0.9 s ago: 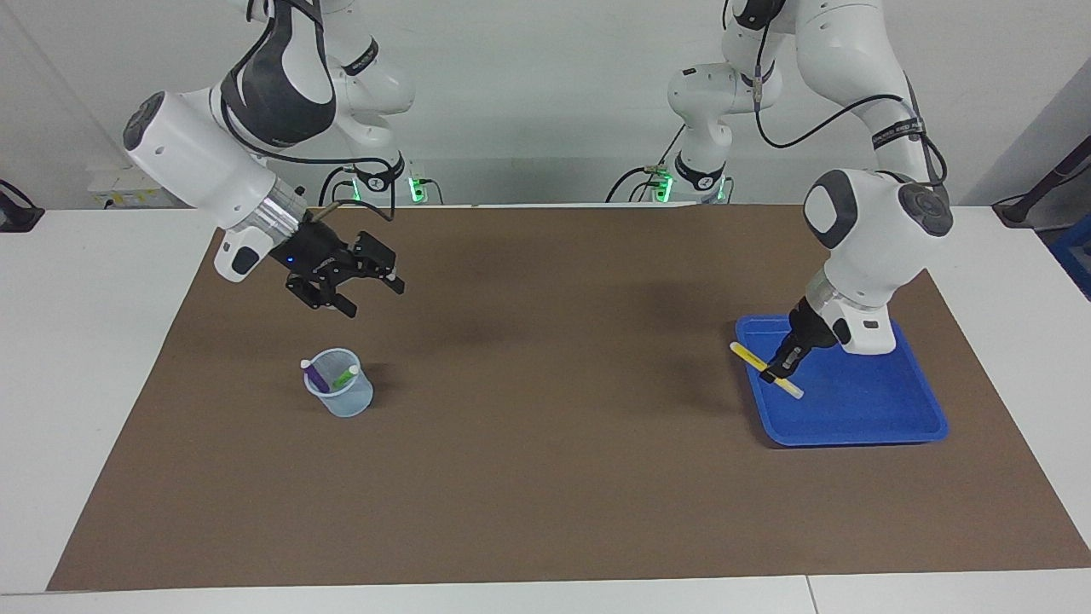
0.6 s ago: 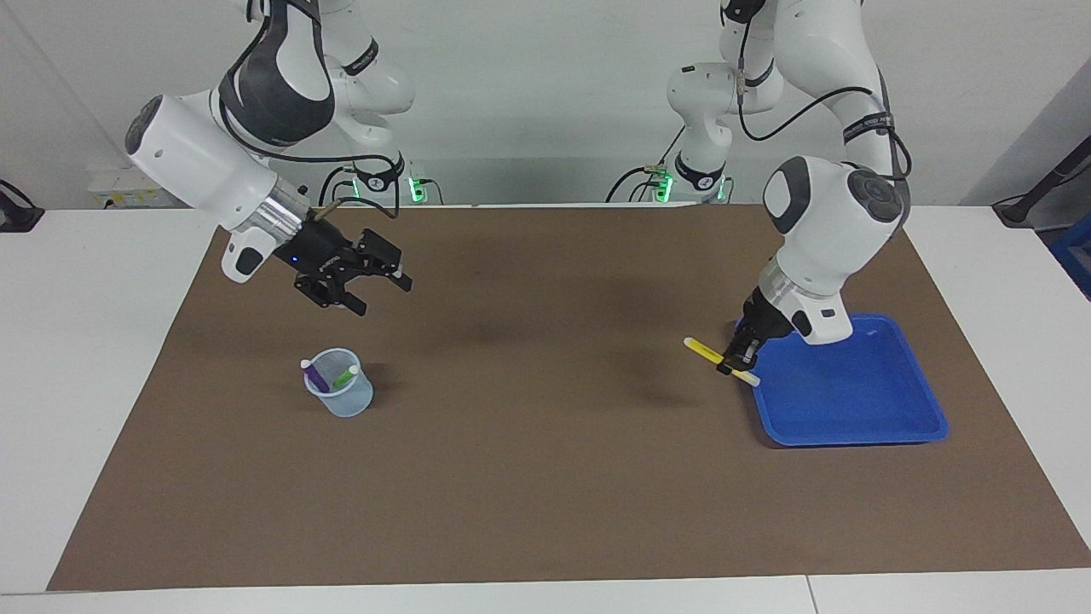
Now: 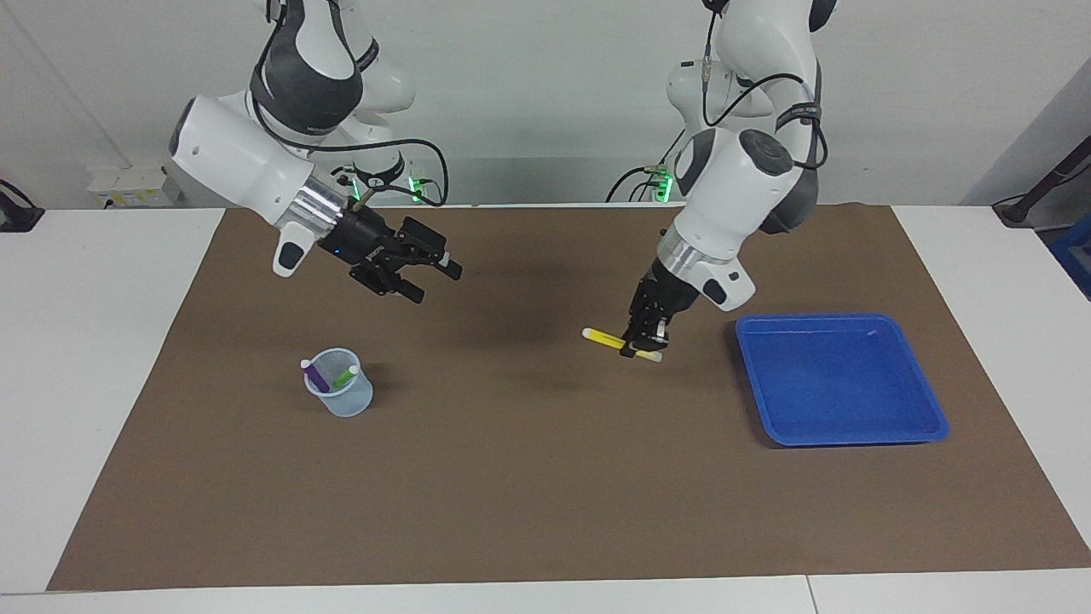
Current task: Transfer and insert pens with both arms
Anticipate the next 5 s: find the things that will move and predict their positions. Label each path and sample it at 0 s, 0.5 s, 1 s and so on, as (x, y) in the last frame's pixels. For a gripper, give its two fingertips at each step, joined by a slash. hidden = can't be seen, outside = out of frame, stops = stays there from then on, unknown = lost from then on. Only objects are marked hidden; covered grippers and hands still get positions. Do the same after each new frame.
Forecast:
yellow pen: (622, 345) (545, 322) (519, 310) (502, 310) (496, 309) (493, 308) (492, 309) (480, 311) (454, 317) (392, 330) (327, 342)
robot's left gripper: (626, 356)/(625, 348) (549, 333)/(547, 326) (524, 322)/(523, 315) (508, 322)/(506, 316) (501, 318)/(500, 312) (497, 317)/(496, 311) (496, 319)/(495, 313) (495, 319)/(494, 313) (507, 331)/(501, 306) (573, 361)/(557, 322) (619, 373)/(598, 336)
robot's right gripper: (423, 297)/(458, 275) (458, 298)/(495, 273) (455, 318)/(493, 290) (463, 318)/(494, 297) (463, 316)/(490, 296) (461, 310)/(480, 295) (468, 306)/(478, 298) (470, 304)/(477, 298) (440, 309)/(449, 303) (374, 325)/(385, 320) (315, 334)/(328, 331)

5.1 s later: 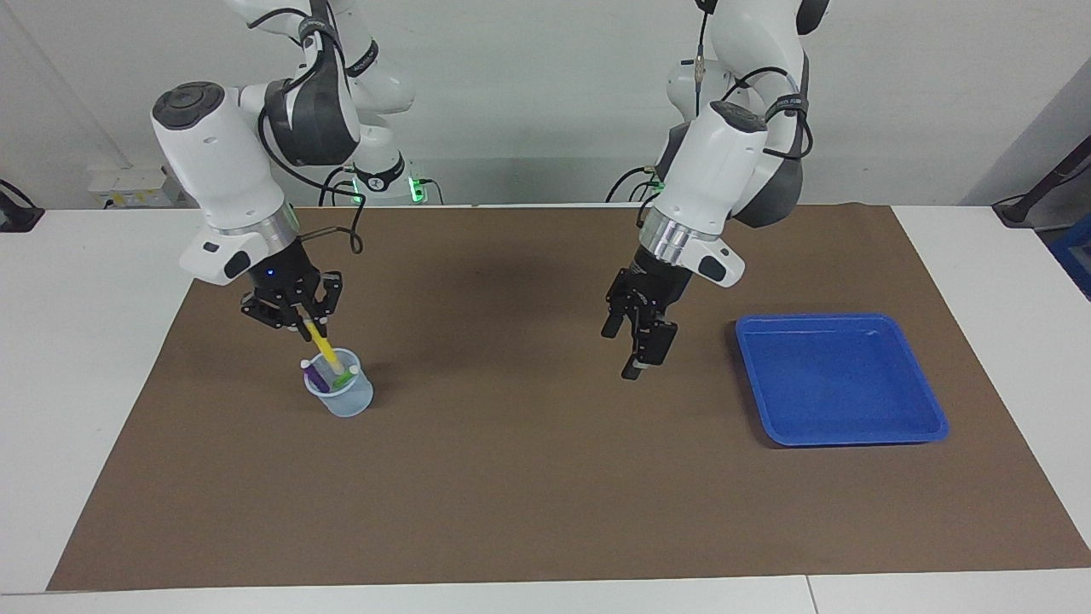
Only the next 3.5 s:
yellow pen: (321, 343) (319, 362) (330, 376) (338, 389) stops
robot's left gripper: (627, 376)/(606, 338) (693, 377)/(683, 336) (748, 347)/(757, 309) (760, 318)/(791, 288) (776, 262)/(818, 242) (779, 258)/(826, 244) stops
robot's right gripper: (310, 336)/(323, 332) (300, 350)/(312, 347) (311, 364)/(326, 360) (275, 340)/(333, 327) (248, 258)/(311, 247) (242, 232)/(306, 221) (250, 230)/(313, 219) (255, 229)/(317, 220)

